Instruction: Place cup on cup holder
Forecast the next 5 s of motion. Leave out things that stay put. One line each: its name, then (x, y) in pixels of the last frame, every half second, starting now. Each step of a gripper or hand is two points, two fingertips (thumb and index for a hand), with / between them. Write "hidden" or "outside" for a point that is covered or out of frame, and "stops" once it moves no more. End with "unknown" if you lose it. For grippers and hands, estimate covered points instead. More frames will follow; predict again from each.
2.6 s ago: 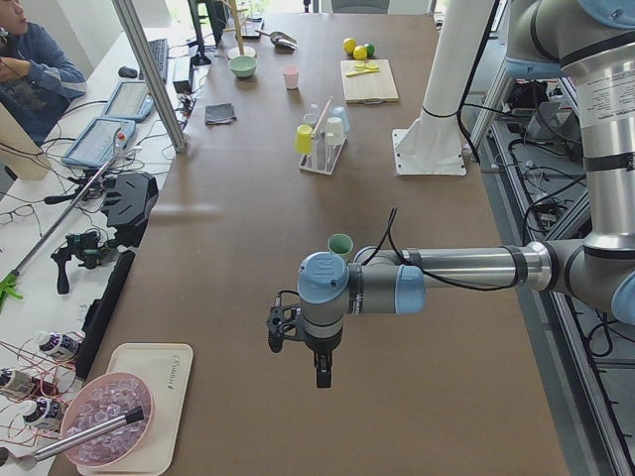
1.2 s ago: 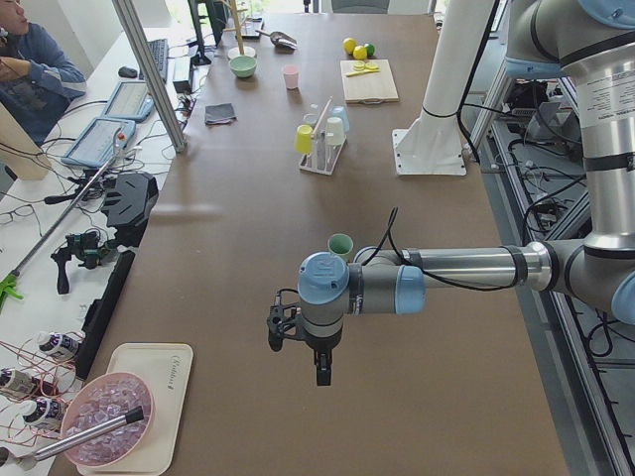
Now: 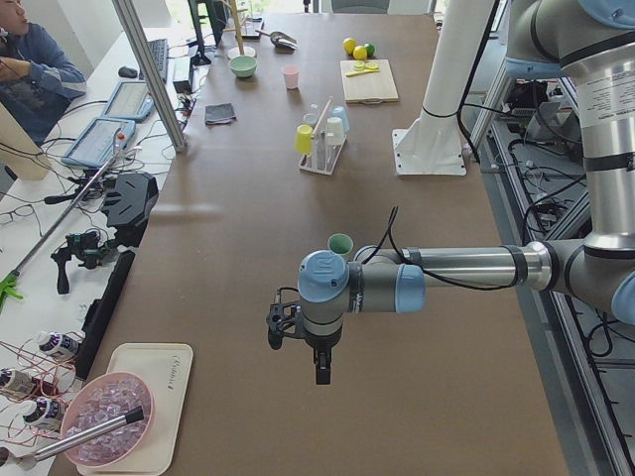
robot's left gripper: (321, 377)/(321, 339) (320, 376)/(320, 338) (297, 360)/(299, 325) (271, 328)/(278, 296) (264, 282)/(275, 258) (277, 262)/(290, 242) (284, 265)/(300, 245) (282, 258)/(298, 239) (283, 252)/(299, 234) (292, 251)/(309, 234) (304, 252)/(320, 234)
robot's right gripper: (305, 14)/(307, 6) (302, 13)/(304, 5) (298, 19)/(299, 11) (291, 29)/(290, 20) (278, 38)/(277, 29) (269, 53)/(268, 44) (259, 66)/(258, 56) (258, 74)/(256, 64) (267, 81)/(265, 71) (274, 81)/(270, 71) (279, 84)/(275, 74)

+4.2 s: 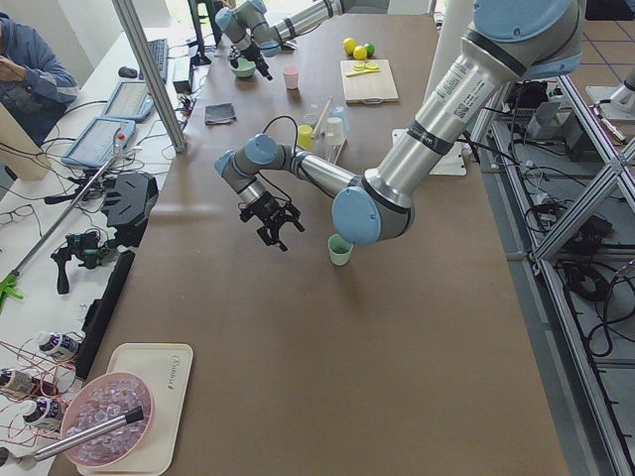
robot's left gripper: (287, 251)/(303, 233) (298, 252)/(314, 234) (308, 253)/(324, 235) (315, 258)/(330, 240) (318, 259)/(334, 241) (323, 256)/(339, 239) (328, 256)/(344, 239) (328, 259)/(344, 243) (329, 260)/(346, 244) stops
robot's right gripper: (271, 81)/(267, 71) (277, 83)/(273, 73) (280, 85)/(275, 75) (283, 86)/(278, 77) (285, 88)/(280, 79) (285, 88)/(279, 79) (286, 88)/(280, 78) stops

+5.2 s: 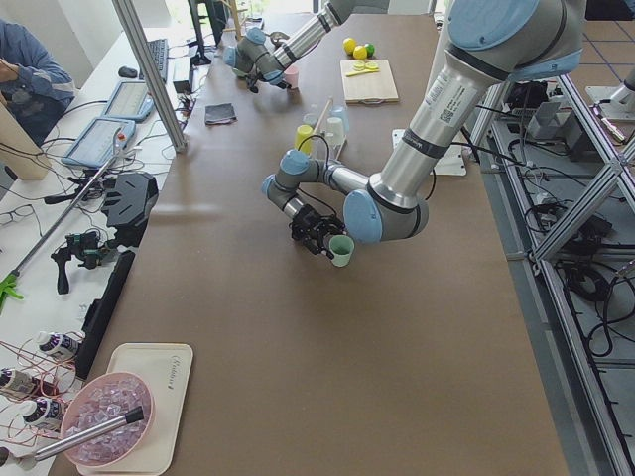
green cup: (341, 251) (341, 251) (332, 239) (317, 214) (307, 185) (300, 158) (299, 134) (310, 118) (320, 104) (325, 110) (329, 116)
pink cup: (291, 76) (291, 76) (291, 76) (291, 76) (290, 76) (288, 74) (285, 72) (278, 67) (271, 62) (270, 58) (269, 53)
robot's left gripper: (334, 258)/(350, 244) (337, 257)/(349, 246) (326, 250)/(338, 238) (315, 220)/(328, 210) (300, 195)/(312, 185) (298, 172)/(309, 160) (294, 144)/(307, 133) (307, 122)/(319, 113) (316, 117)/(327, 108) (329, 126)/(338, 117) (330, 130)/(338, 121)
robot's right gripper: (290, 88)/(283, 79) (291, 88)/(284, 78) (292, 89)/(285, 79) (293, 89)/(286, 79) (293, 87)/(287, 80) (292, 85)/(287, 79) (288, 82)/(283, 76) (282, 81)/(276, 75) (272, 75)/(266, 69) (268, 69)/(262, 63) (266, 63)/(260, 57)

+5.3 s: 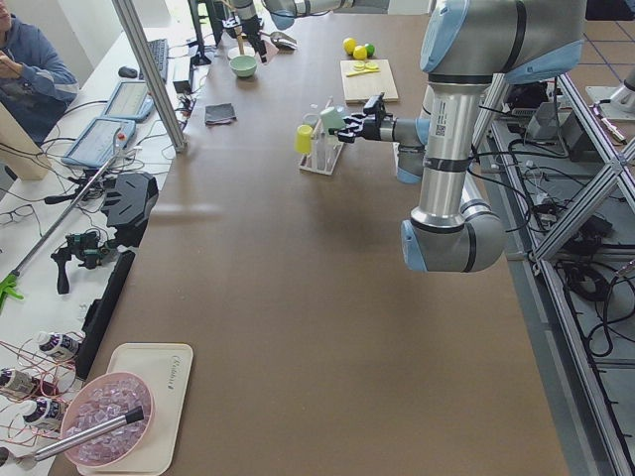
green cup: (332, 120) (332, 120) (331, 121) (330, 123) (329, 132) (328, 140) hidden hidden hidden hidden hidden
pink cup: (268, 51) (267, 56) (266, 61) (267, 65) (276, 67) (284, 69) (291, 73) (296, 79) (301, 85) (305, 89) (308, 92)
hand on the left: (4, 64)/(14, 73) (6, 65)/(17, 75) (8, 66)/(20, 76) (9, 67)/(23, 78) stops
robot's left gripper: (328, 132)/(336, 122) (327, 133)/(334, 124) (327, 133)/(334, 123) (328, 133)/(334, 123) (327, 133)/(334, 124) (328, 135)/(337, 121) (326, 121)/(337, 106) (297, 117)/(312, 105) (268, 146)/(286, 134) (247, 203)/(261, 183) (254, 271)/(255, 243)
robot's right gripper: (263, 65)/(258, 59) (257, 77)/(252, 72) (256, 79)/(250, 77) (263, 65)/(254, 64) (269, 59)/(258, 58) (280, 69)/(268, 69) (293, 73)/(280, 74) (302, 82)/(288, 84) (303, 83)/(289, 85) (310, 87)/(296, 90) (314, 91)/(300, 94)

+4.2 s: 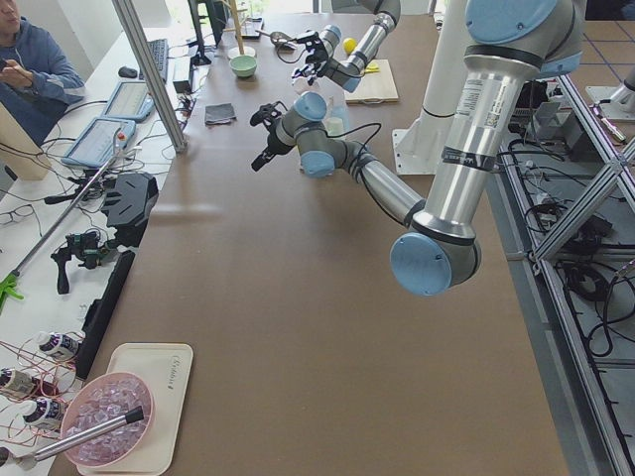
pink cup: (304, 87) (306, 90) (309, 94) (310, 96) (309, 98) (311, 100) stops
robot's left gripper: (255, 168)/(272, 154) (249, 233)/(257, 209) (261, 308)/(261, 276) (289, 357)/(286, 320) (305, 372)/(298, 334) stops
robot's right gripper: (306, 85)/(292, 88) (313, 90)/(299, 93) (313, 91)/(299, 95) (310, 95)/(296, 98) (310, 96)/(296, 99) (311, 96)/(297, 99) (313, 99)/(299, 102) stops

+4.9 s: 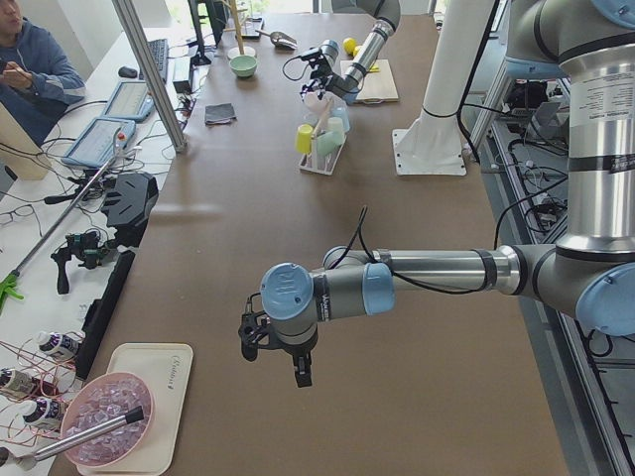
robot's right gripper: (317, 100)/(303, 103) (316, 100)/(302, 104) (315, 102)/(302, 105) (317, 101)/(300, 105) (318, 98)/(298, 103) (297, 85)/(279, 88) (265, 75)/(252, 75) (246, 79)/(239, 76) (233, 76)/(233, 70) (246, 76)/(249, 68) (271, 72)/(274, 64)

